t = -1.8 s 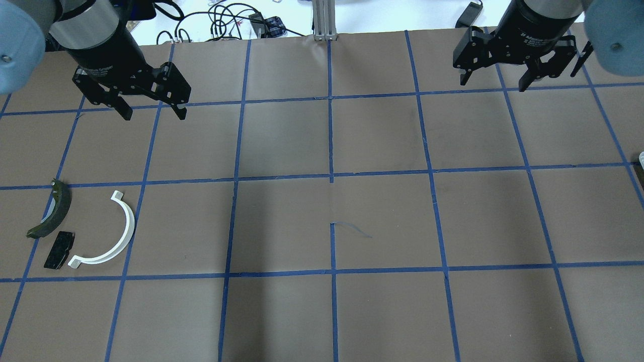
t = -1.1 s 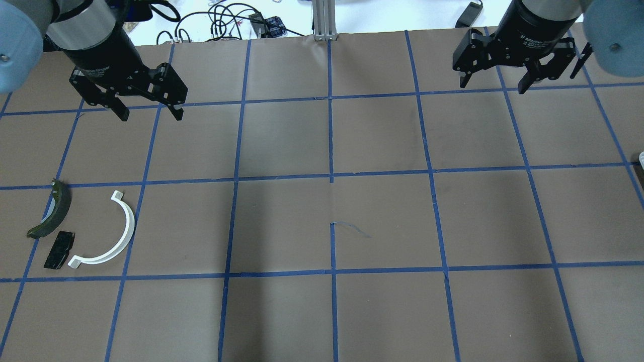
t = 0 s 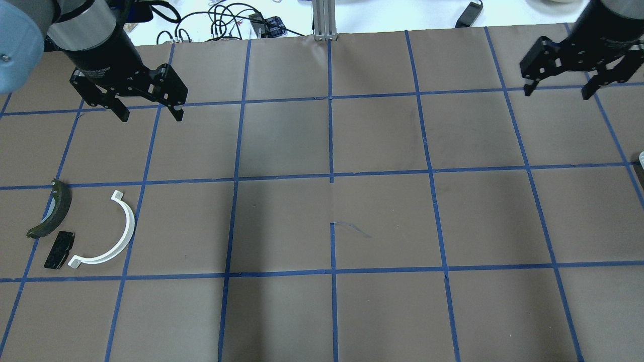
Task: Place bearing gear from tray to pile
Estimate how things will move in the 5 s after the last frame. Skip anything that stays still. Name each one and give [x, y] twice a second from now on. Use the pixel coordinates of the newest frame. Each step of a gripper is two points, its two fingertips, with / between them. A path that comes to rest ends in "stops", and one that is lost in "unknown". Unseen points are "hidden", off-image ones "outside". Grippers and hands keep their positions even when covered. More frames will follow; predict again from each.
robot's right gripper: [570, 97]/[624, 96] outside outside outside outside outside outside outside outside outside outside

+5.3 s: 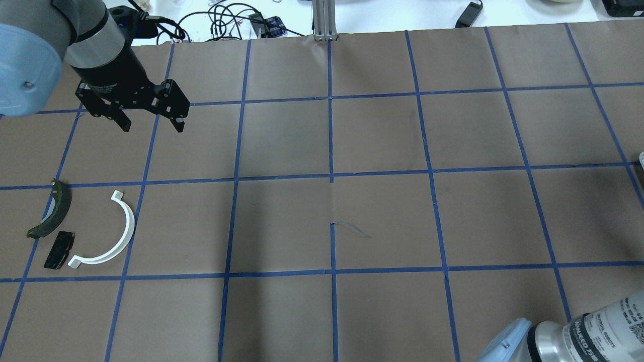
small black bearing gear: hidden hidden hidden [474, 98] [384, 124] [336, 156] [332, 169] stops
robot's left gripper: [131, 128]/[180, 128] [131, 128]/[180, 128] [131, 128]/[180, 128] [132, 132]/[181, 132] [131, 132]/[180, 133] [131, 132]/[179, 133] [131, 131]/[180, 131] [138, 123]/[186, 124] [192, 112]/[235, 109] [265, 122]/[303, 121] [301, 138]/[337, 139]
robot's right gripper: outside outside [628, 103]/[632, 95] [476, 95]/[483, 89] [376, 123]/[385, 120] [336, 159]/[345, 157] [328, 160]/[355, 154] [379, 124]/[417, 119] [493, 91]/[534, 90] [603, 113]/outside outside

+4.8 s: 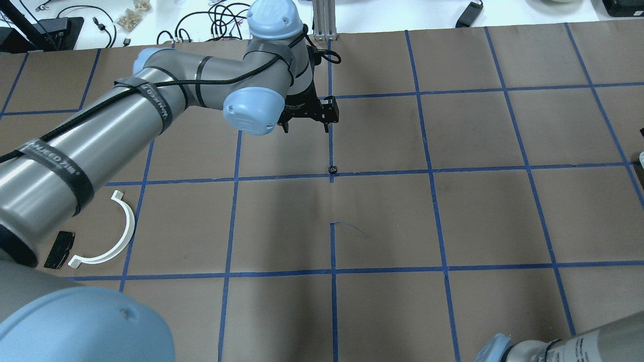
small black bearing gear: [332, 169] [332, 169] [332, 169] [332, 169] [332, 169] [331, 168] [306, 151] [230, 109] [147, 108] [88, 119] [68, 153]
robot's left gripper: [290, 131]/[327, 131] [312, 147]/[347, 149] [318, 157]/[352, 159] [319, 162]/[349, 164] [320, 166]/[346, 169] [328, 169]/[337, 170] [310, 155]/[319, 156] [225, 105]/[235, 107] [142, 96]/[152, 97] [79, 119]/[88, 120] [65, 153]/[75, 153]

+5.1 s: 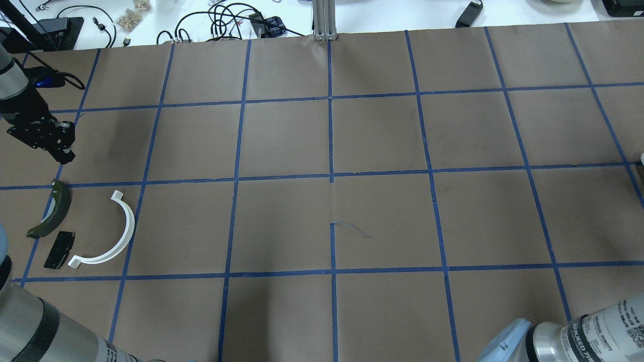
small black bearing gear: [66, 159] [71, 183] [81, 202] [89, 216] [93, 217] [97, 219] [97, 219] [97, 219] [97, 219] [97, 219] hidden
small black bearing gear: hidden hidden hidden [472, 132] [368, 150] [339, 163] [339, 175] stops
robot's left gripper: [63, 159]/[72, 158] [68, 191]/[77, 190] [82, 207]/[91, 207] [85, 216]/[94, 216] [89, 216]/[97, 216] [89, 216]/[104, 215] [72, 179]/[103, 179] [101, 117]/[138, 120] [194, 103]/[232, 103] [268, 123]/[305, 123] [306, 145]/[342, 146]
robot's right gripper: outside outside [611, 127]/[623, 126] [470, 134]/[481, 136] [360, 157]/[370, 160] [332, 163]/[342, 165] [320, 145]/[354, 150] [344, 80]/[387, 85] [413, 33]/[464, 33] [460, 70]/[508, 68] [454, 68]/[508, 67]

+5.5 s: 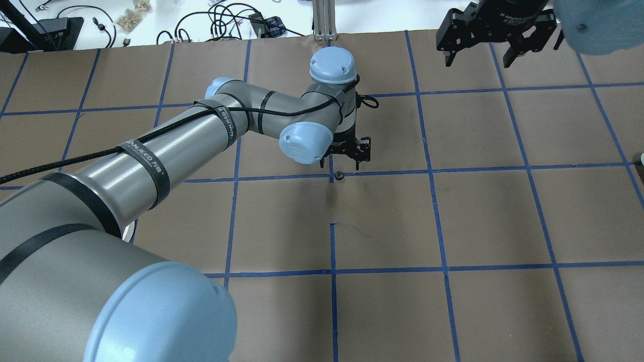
small black bearing gear: [339, 175] [339, 175] [339, 175] [320, 164] [283, 143] [244, 125] [169, 143] [95, 161] [73, 185] [85, 204] [85, 209]
robot's left gripper: [322, 164]/[357, 166] [328, 173]/[357, 175] [330, 177]/[352, 179] [337, 178]/[345, 178] [313, 161]/[322, 161] [215, 118]/[224, 119] [102, 115]/[111, 116] [57, 152]/[66, 153] [68, 188]/[76, 189] [82, 206]/[89, 206] [82, 211]/[89, 212]

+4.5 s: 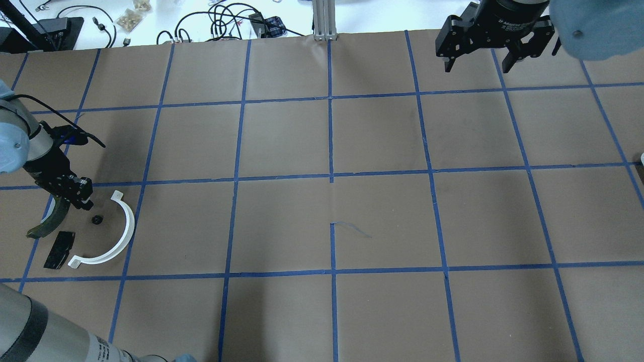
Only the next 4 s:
small black bearing gear: [86, 205] [85, 210] [83, 211] [86, 214] stops
robot's left gripper: [82, 206]/[89, 207] [82, 211]/[89, 212] [79, 212]/[86, 213] [81, 214]/[88, 215] [76, 215]/[93, 217] [57, 184]/[86, 188] [58, 111]/[99, 109] [109, 65]/[158, 63] [162, 91]/[213, 86]

